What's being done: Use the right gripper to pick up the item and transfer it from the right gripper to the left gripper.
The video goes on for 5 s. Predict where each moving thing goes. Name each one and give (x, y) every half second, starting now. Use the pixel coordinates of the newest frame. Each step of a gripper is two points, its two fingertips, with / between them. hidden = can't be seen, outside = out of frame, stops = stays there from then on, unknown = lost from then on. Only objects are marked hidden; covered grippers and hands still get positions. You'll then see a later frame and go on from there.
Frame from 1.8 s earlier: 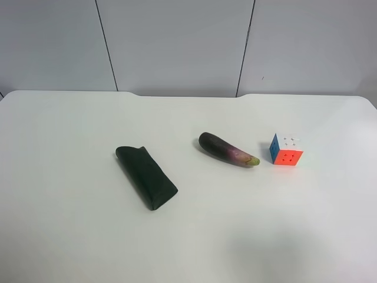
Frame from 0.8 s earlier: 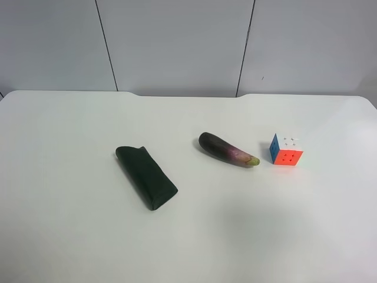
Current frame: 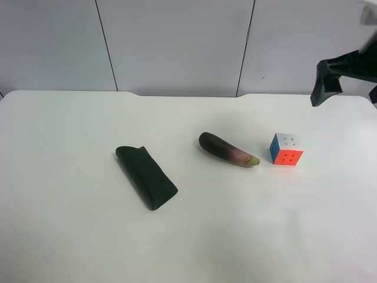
multicolored puzzle cube: (286, 150) (286, 150) (286, 150) (286, 150) (286, 150) (285, 151) (292, 140) (302, 122) (299, 104) (254, 107) (195, 114)
right gripper: (314, 106)/(373, 103) (288, 130)/(336, 129) (272, 144)/(315, 143) (267, 146)/(310, 146) (265, 148)/(305, 149) (271, 149)/(302, 149) (279, 139)/(309, 137) (289, 121)/(322, 119) (285, 103)/(320, 102) (243, 108)/(271, 103) (189, 123)/(210, 107)

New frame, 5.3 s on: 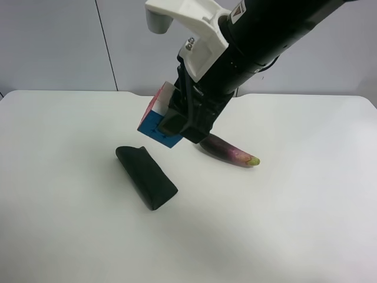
multicolored puzzle cube: (164, 115) (152, 121) (128, 126) (110, 110) (92, 102) (83, 98) (74, 95) (79, 103) (78, 104) (80, 106) (81, 108)
left gripper: outside (55, 112)/(16, 138) (93, 95)/(63, 130) (100, 85)/(74, 124) (101, 83)/(74, 124) (101, 84)/(74, 126) (103, 84)/(75, 128) (98, 90)/(67, 119) (98, 91)/(67, 120) (96, 94)/(65, 121) (94, 97)/(64, 121)
right gripper: (161, 130)/(178, 106) (150, 138)/(164, 110) (126, 144)/(140, 114) (108, 128)/(121, 99) (88, 119)/(103, 91) (81, 116)/(95, 87) (72, 113)/(87, 84) (73, 120)/(89, 91) (72, 121)/(89, 91) (110, 146)/(128, 93) (148, 170)/(167, 94)

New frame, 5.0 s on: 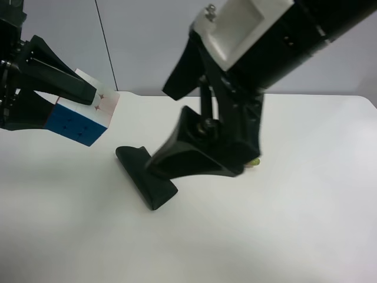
multicolored puzzle cube: (81, 108) (81, 109) (81, 111) (79, 114) (77, 117) (77, 117) (68, 119) (50, 128) (63, 145) (72, 147) (76, 143)
left gripper: (94, 97)/(64, 121) (93, 99)/(63, 123) (92, 102)/(62, 124) (91, 105)/(61, 126) (90, 109)/(60, 128) (89, 109)/(60, 128) (83, 115)/(55, 127) (71, 128)/(43, 128) (82, 144)/(51, 144) (88, 147)/(58, 147) (91, 140)/(60, 140)

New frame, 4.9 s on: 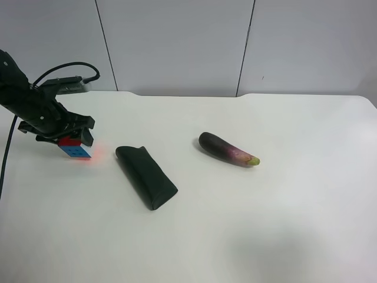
left gripper: (91, 143)/(62, 142) (91, 133)/(55, 134) (90, 123)/(48, 125) outside outside outside outside outside outside outside outside

